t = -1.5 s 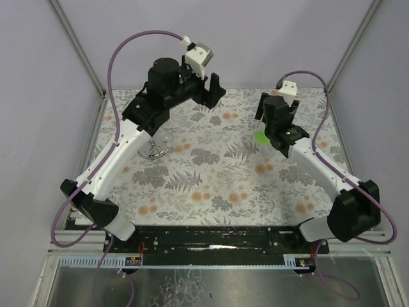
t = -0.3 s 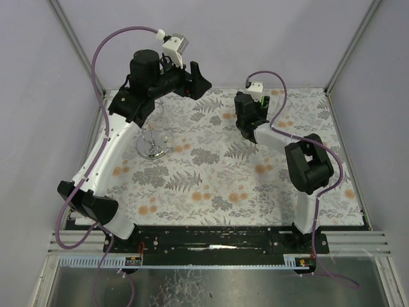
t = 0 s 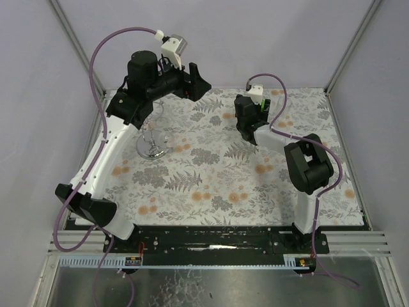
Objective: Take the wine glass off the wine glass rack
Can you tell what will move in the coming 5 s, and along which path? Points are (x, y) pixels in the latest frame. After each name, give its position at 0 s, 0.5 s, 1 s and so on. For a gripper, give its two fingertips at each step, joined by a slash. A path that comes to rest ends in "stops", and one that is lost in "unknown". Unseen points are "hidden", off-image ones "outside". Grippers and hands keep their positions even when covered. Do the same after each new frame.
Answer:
robot's left gripper: (192, 78)/(210, 85) (192, 80)/(209, 87) (189, 78)/(206, 85) (173, 73)/(191, 76) (138, 69)/(159, 67) (134, 74)/(156, 71) (136, 81)/(158, 78) (137, 82)/(158, 79) (138, 85)/(159, 81) stops
robot's right gripper: (246, 107)/(265, 110) (244, 110)/(264, 113) (251, 102)/(274, 107) (229, 73)/(252, 77) (196, 67)/(207, 80) (185, 62)/(192, 75) (168, 78)/(175, 90) (166, 79)/(172, 89) (163, 78)/(168, 87) (163, 80)/(168, 89) (163, 82)/(167, 89)

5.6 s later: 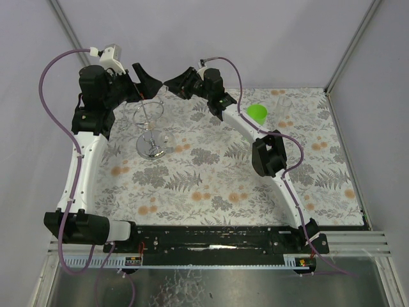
clear wine glass: (164, 107) (164, 107) (164, 107) (164, 107) (165, 106) (168, 103) (174, 98) (184, 93) (196, 96) (202, 107) (203, 112)
robot's left gripper: (141, 85)/(161, 82) (142, 86)/(162, 83) (142, 87)/(162, 85) (143, 89)/(163, 86) (143, 89)/(163, 86) (144, 90)/(163, 87) (144, 90)/(164, 88) (146, 91)/(165, 88) (160, 94)/(173, 85) (178, 98)/(186, 87) (190, 102)/(196, 90)
robot's right gripper: (164, 84)/(166, 88) (165, 85)/(166, 87) (165, 86)/(165, 86) (165, 86)/(165, 86) (166, 86)/(166, 86) (170, 83)/(170, 83) (176, 78)/(176, 78) (190, 71)/(190, 71) (202, 78)/(202, 78) (208, 87)/(208, 87) (210, 92)/(210, 92)

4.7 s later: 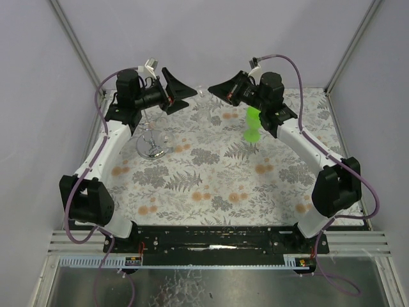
clear wine glass: (204, 109) (202, 114) (200, 116) (201, 117) (219, 121) (225, 125) (225, 128) (229, 136) (231, 137) (242, 127) (265, 127)
robot's left gripper: (188, 103)/(196, 91) (192, 101)/(197, 91) (195, 96)/(196, 95) (197, 97)/(197, 97) (223, 112)/(223, 112) (231, 156)/(231, 157) (222, 164)/(222, 165) (223, 168)/(222, 169) (224, 169)/(223, 170) (225, 153)/(221, 175) (208, 135)/(214, 159)
robot's right gripper: (210, 89)/(210, 89) (209, 92)/(209, 92) (205, 94)/(205, 94) (207, 93)/(211, 99) (238, 82)/(248, 92) (240, 97)/(253, 108) (239, 111)/(254, 120) (230, 115)/(245, 124) (223, 119)/(233, 124) (229, 115)/(240, 119) (258, 112)/(271, 116)

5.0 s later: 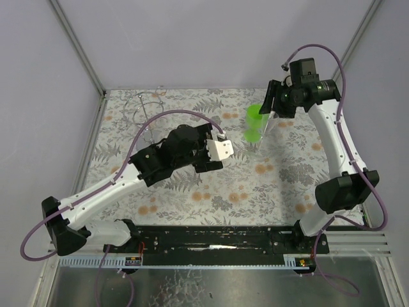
clear wine glass: (267, 127) (282, 131) (291, 135) stops
robot's left gripper: (208, 135)/(214, 159) (207, 128)/(216, 151) (206, 127)/(215, 150) (207, 126)/(216, 149) (207, 126)/(216, 149) (203, 119)/(215, 140) (167, 78)/(189, 91) (129, 86)/(151, 86) stops
robot's right gripper: (260, 113)/(274, 116) (281, 125)/(295, 129) (291, 128)/(305, 133) (286, 125)/(300, 130) (283, 124)/(302, 130) (291, 112)/(314, 120) (254, 75)/(275, 79) (188, 108)/(202, 114) (163, 120)/(174, 127) (160, 120)/(169, 127) (161, 120)/(166, 125)

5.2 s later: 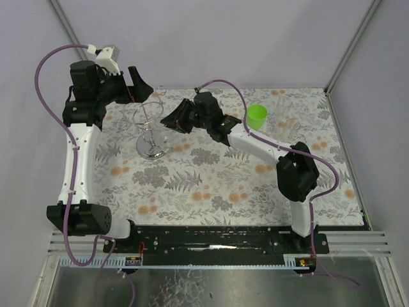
clear wine glass: (164, 133) (164, 133) (164, 134) (167, 134) (169, 135) (175, 137) (195, 133) (206, 130) (212, 127) (214, 123) (215, 122)
robot's left gripper: (130, 89)/(152, 89) (131, 87)/(152, 88) (131, 88)/(153, 88) (131, 88)/(153, 88) (131, 88)/(152, 88) (133, 88)/(154, 89) (148, 83)/(166, 84) (190, 104)/(200, 103) (201, 116)/(208, 109) (209, 116)/(211, 111) (212, 114)/(213, 113)
robot's right gripper: (162, 121)/(165, 124) (162, 122)/(165, 124) (164, 124)/(166, 126) (166, 123)/(166, 123) (167, 123)/(167, 123) (173, 126)/(173, 126) (192, 124)/(192, 124) (216, 123)/(216, 123) (217, 122)/(217, 122) (217, 120)/(217, 120) (218, 117)/(218, 117)

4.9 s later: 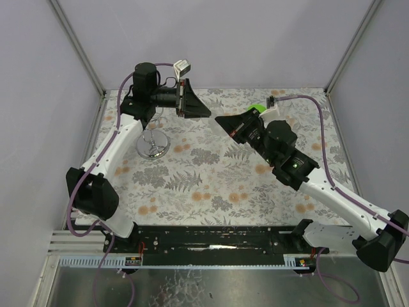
clear wine glass: (215, 122) (216, 123) (226, 124) (220, 137) (218, 143) (218, 147) (219, 150) (220, 153) (235, 137) (257, 135) (262, 142)
robot's left gripper: (212, 115)/(212, 113) (218, 115)/(218, 115) (223, 121)/(223, 121) (219, 153)/(219, 153) (209, 166)/(208, 167) (207, 169)/(207, 170) (206, 173)/(206, 173) (205, 175)/(204, 176) (210, 159)/(203, 178) (217, 128)/(224, 154) (208, 103)/(223, 122)
robot's right gripper: (217, 118)/(217, 118) (215, 115)/(223, 122) (242, 115)/(257, 126) (236, 118)/(257, 130) (228, 122)/(248, 134) (221, 126)/(240, 138) (217, 129)/(234, 140) (218, 139)/(233, 148) (225, 132)/(241, 139) (252, 124)/(270, 128) (257, 132)/(275, 135)

